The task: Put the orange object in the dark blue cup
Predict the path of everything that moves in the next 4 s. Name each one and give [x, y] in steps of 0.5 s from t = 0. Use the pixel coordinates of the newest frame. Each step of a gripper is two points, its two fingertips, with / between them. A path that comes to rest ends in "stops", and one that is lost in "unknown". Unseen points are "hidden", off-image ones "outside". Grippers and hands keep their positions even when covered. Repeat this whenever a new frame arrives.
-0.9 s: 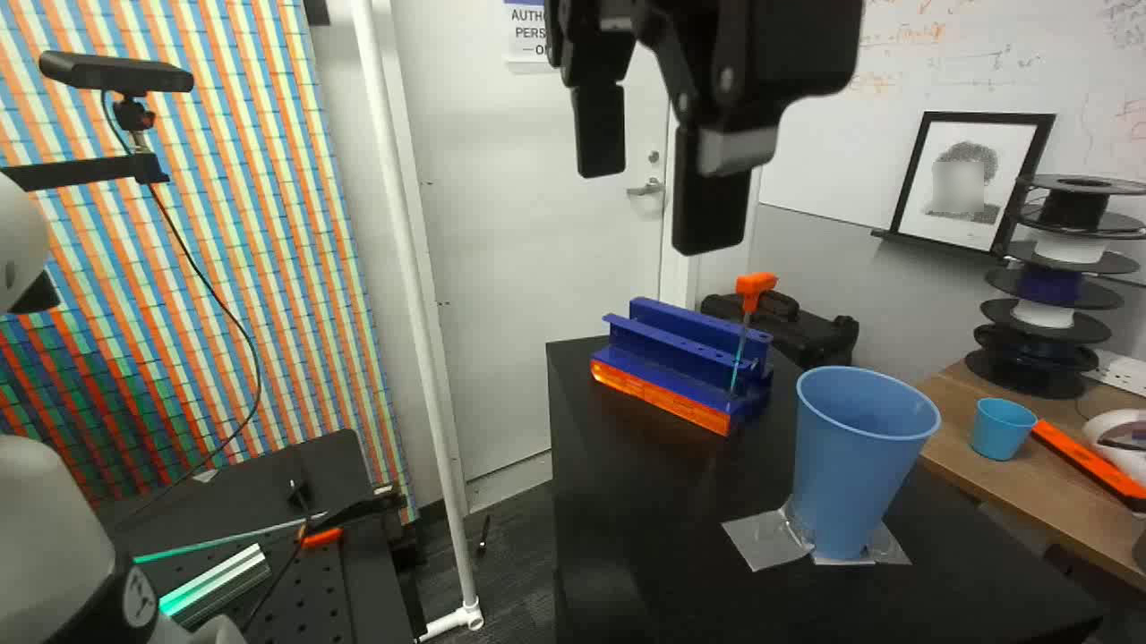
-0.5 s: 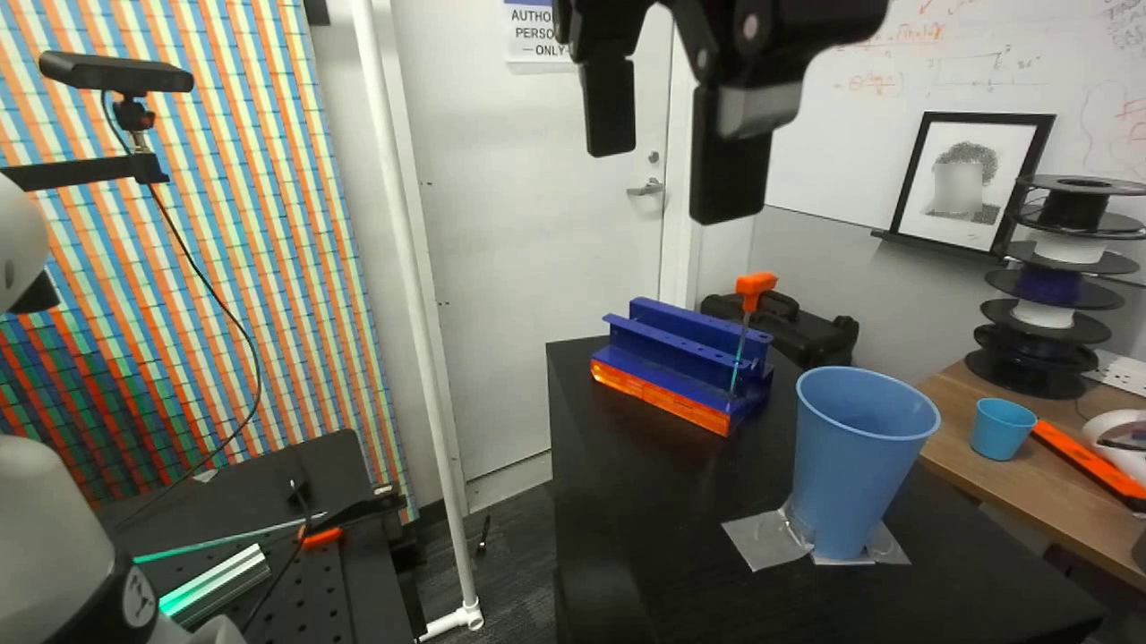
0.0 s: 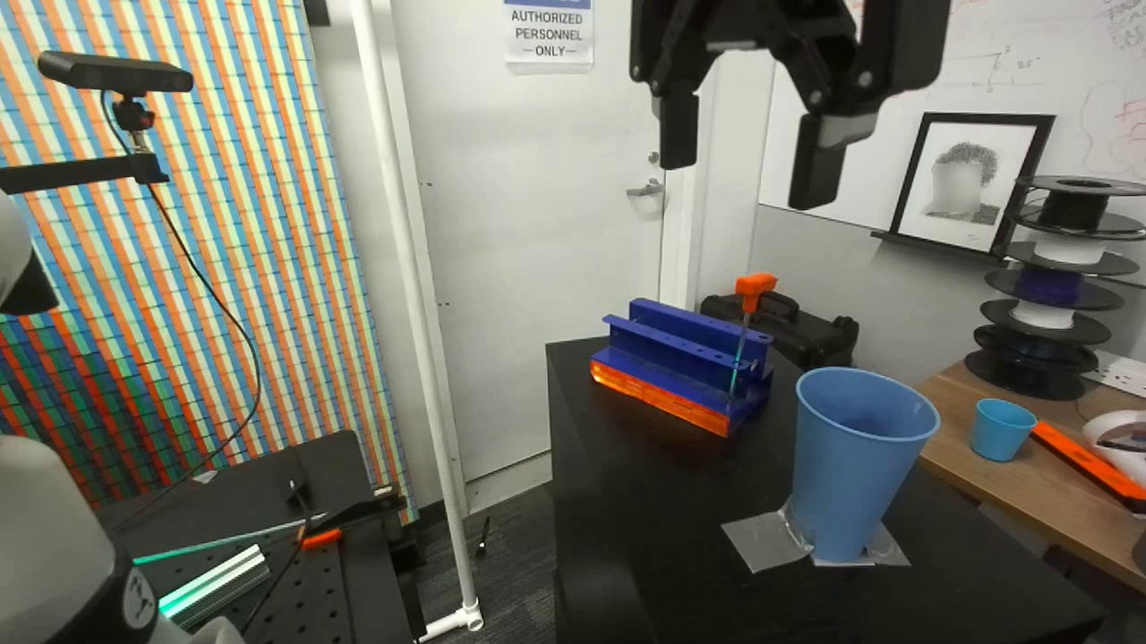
orange-handled hex key: [747, 327] [747, 327] [747, 327] [752, 329] [767, 328] [777, 290] [812, 228] [899, 263] [888, 386]
gripper: [808, 205]/[684, 173] [878, 228]/[763, 204] [829, 267]/[740, 245] [804, 315]/[745, 301] [782, 328]/[766, 324] [795, 285]/[778, 283] [822, 191]/[800, 190] [946, 229]/[915, 227] [925, 372]/[897, 365]

